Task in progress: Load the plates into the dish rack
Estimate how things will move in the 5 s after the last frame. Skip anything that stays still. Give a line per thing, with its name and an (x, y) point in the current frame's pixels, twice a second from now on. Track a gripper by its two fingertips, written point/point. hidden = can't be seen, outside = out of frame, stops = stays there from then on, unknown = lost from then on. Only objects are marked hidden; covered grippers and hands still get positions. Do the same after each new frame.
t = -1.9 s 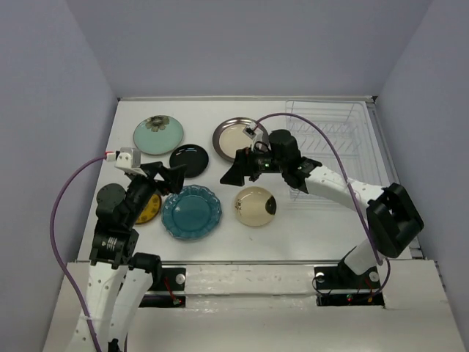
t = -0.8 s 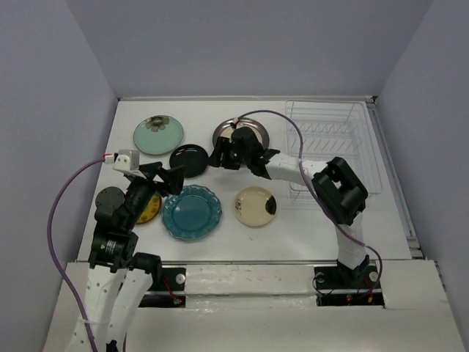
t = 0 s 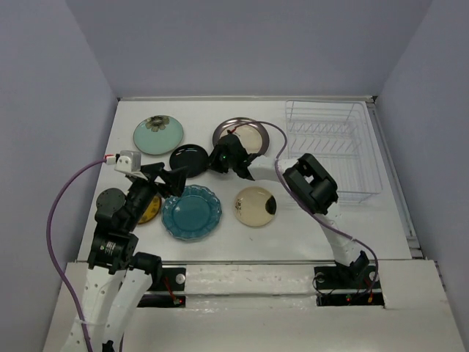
small black plate: (189, 161) (190, 157) (242, 107) (298, 119) (300, 124) (300, 126) (300, 128) stops
robot's left gripper: (165, 162)/(188, 166) (164, 162)/(187, 166) (163, 162)/(187, 165) (164, 162)/(187, 165) (164, 162)/(188, 165) (164, 162)/(188, 165) (164, 162)/(187, 165) (164, 162)/(187, 165) (195, 178)/(211, 178) (228, 194)/(244, 196) (235, 196)/(247, 198)
robot's right gripper: (204, 164)/(206, 165) (208, 160)/(208, 160) (258, 106)/(258, 106) (327, 118)/(327, 118) (321, 116)/(321, 116) (323, 116)/(323, 116) (321, 116)/(321, 116) (305, 115)/(322, 115) (286, 139)/(301, 140) (284, 150)/(296, 149) (283, 155)/(295, 154)

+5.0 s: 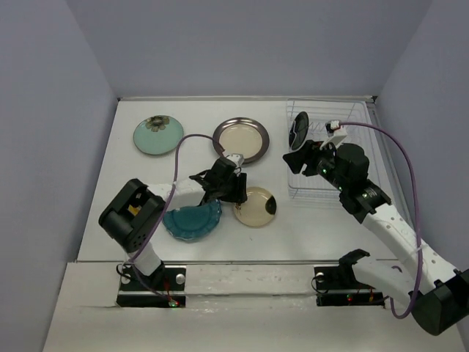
small cream plate: (255, 206) (257, 202) (246, 183) (243, 183) (295, 121) hidden hidden hidden hidden (307, 131) (307, 131)
robot's left gripper: (235, 196)/(247, 198) (240, 191)/(240, 191) (224, 174)/(224, 174) (219, 175)/(223, 176) (190, 163)/(215, 166) (185, 167)/(211, 171) (185, 167)/(210, 171) (185, 168)/(211, 172) (183, 167)/(209, 171) stops
robot's right gripper: (283, 155)/(295, 154) (280, 156)/(295, 154) (259, 172)/(272, 165) (254, 180)/(254, 180) (301, 126)/(301, 126) (339, 110)/(339, 110) (328, 120)/(328, 120) (316, 128)/(324, 129) (314, 110)/(322, 111) (225, 163)/(234, 160) (210, 202)/(220, 201)

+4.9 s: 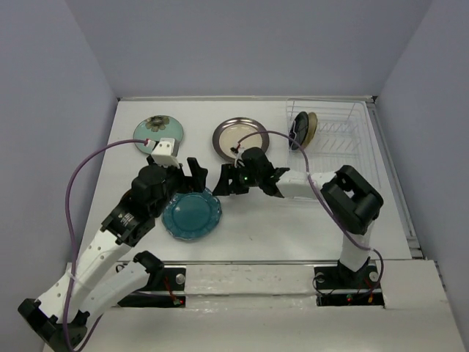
teal scalloped plate: (191, 212) (188, 215) (203, 195) (269, 138) (340, 103) (344, 115) (332, 122) (326, 126) stops
robot's left gripper: (180, 167)/(206, 169) (181, 167)/(206, 170) (181, 166)/(206, 169) (181, 166)/(206, 169) (183, 166)/(208, 170) (184, 166)/(209, 170) (184, 166)/(208, 169) (184, 166)/(209, 170) (175, 163)/(200, 165) (134, 164)/(158, 161) (133, 165)/(157, 161)
robot's right gripper: (212, 194)/(223, 193) (206, 207)/(210, 208) (212, 205)/(212, 205) (296, 119)/(296, 119) (369, 103)/(369, 103) (359, 114)/(359, 114) (346, 117)/(346, 117) (335, 109)/(349, 110) (296, 94)/(314, 97) (184, 187)/(197, 183) (153, 199)/(163, 201)

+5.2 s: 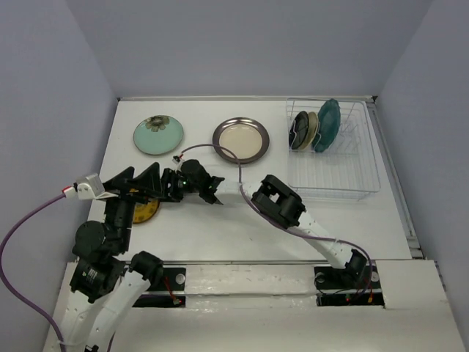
small yellow plate: (138, 205) (143, 204) (238, 119) hidden (317, 123) (315, 127) (314, 130) stops
robot's left gripper: (132, 165)/(156, 161) (132, 165)/(156, 160) (135, 164)/(159, 159) (141, 162)/(165, 159) (146, 161)/(171, 159) (147, 161)/(171, 159) (153, 160)/(177, 158) (193, 169)/(212, 164) (209, 166)/(229, 159) (211, 152)/(222, 144) (217, 144)/(217, 143)
robot's right gripper: (149, 197)/(157, 200) (157, 199)/(157, 199) (242, 126)/(242, 126) (348, 97)/(348, 97) (344, 104)/(344, 104) (333, 116)/(333, 116) (326, 119)/(334, 118) (325, 118)/(338, 119) (302, 132)/(316, 134) (288, 146)/(299, 145) (281, 150)/(293, 149)

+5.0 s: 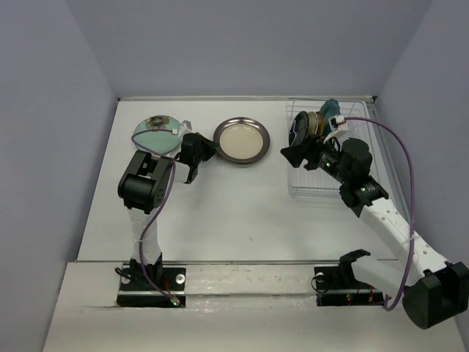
silver-rimmed cream plate: (242, 140) (228, 163) (229, 161) (234, 161) (257, 147) (350, 77) (373, 85) (347, 114) (344, 121) (340, 124) (340, 125)
robot's left gripper: (217, 144)/(217, 144) (201, 166)/(201, 166) (198, 162)/(199, 162) (194, 165)/(199, 162) (181, 153)/(199, 154) (180, 170)/(201, 176) (182, 175)/(202, 184) (182, 176)/(202, 184) (182, 176)/(202, 185) (181, 175)/(202, 182) (186, 172)/(207, 174)
robot's right gripper: (281, 150)/(293, 149) (252, 159)/(268, 158) (245, 163)/(262, 162) (246, 166)/(246, 166) (277, 138)/(277, 138) (376, 79)/(377, 79) (396, 80)/(396, 80) (368, 108)/(368, 108) (363, 116)/(363, 116) (351, 119)/(365, 121) (350, 122)/(367, 127)

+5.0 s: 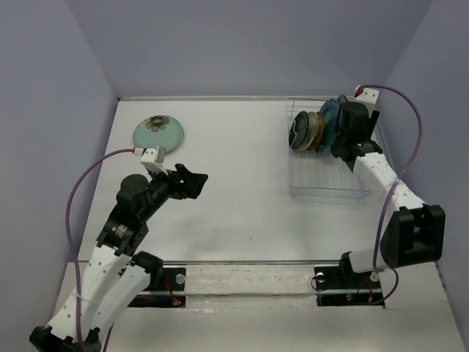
mint green flower plate: (158, 135) (158, 135) (158, 135) (158, 135) (158, 135) (165, 139) (203, 157) (211, 161) (216, 167) (228, 176) (237, 176)
robot's left gripper: (186, 172)/(207, 175) (197, 164)/(215, 161) (196, 156)/(214, 150) (167, 154)/(178, 136) (146, 163)/(149, 146) (152, 145)/(152, 145) (186, 168)/(186, 168) (191, 172)/(191, 172) (191, 177)/(191, 177) (203, 178)/(203, 178) (205, 178)/(214, 175)
robot's right gripper: (350, 122)/(367, 127) (353, 126)/(355, 127) (347, 116)/(361, 122) (306, 133)/(324, 134) (287, 151)/(298, 148) (280, 155)/(291, 152) (242, 157)/(255, 154) (239, 167)/(254, 166) (252, 182)/(266, 174) (244, 182)/(257, 176) (249, 171)/(250, 171)

